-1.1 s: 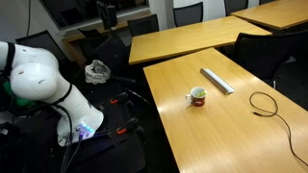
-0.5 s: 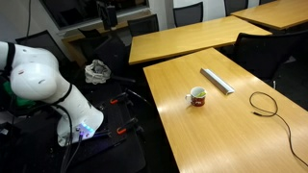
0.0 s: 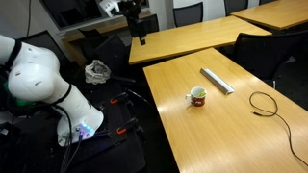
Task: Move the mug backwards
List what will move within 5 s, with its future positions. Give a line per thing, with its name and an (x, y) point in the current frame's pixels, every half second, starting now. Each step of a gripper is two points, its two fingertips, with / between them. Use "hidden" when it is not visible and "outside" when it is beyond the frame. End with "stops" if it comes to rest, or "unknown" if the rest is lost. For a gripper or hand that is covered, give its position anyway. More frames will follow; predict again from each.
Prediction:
red and white mug: (197, 97) (197, 97) (197, 97) (197, 97) (197, 97) (197, 97) (197, 97) (197, 97) (193, 94) (187, 91) (181, 88)
gripper: (144, 44)/(136, 37) (168, 59)/(157, 55) (176, 65)/(164, 62) (175, 67)/(164, 63) (182, 78)/(171, 73) (192, 85)/(182, 79) (197, 91)/(187, 85) (196, 94)/(190, 89) (195, 92)/(193, 92) (193, 91)/(193, 91) (179, 85)/(179, 85)

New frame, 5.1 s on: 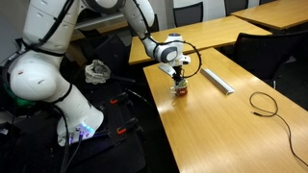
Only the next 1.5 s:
red and white mug: (180, 87) (172, 87) stops
gripper: (177, 85)/(176, 84) (170, 85)/(169, 85) (171, 82)/(167, 80) (173, 73)/(164, 70)

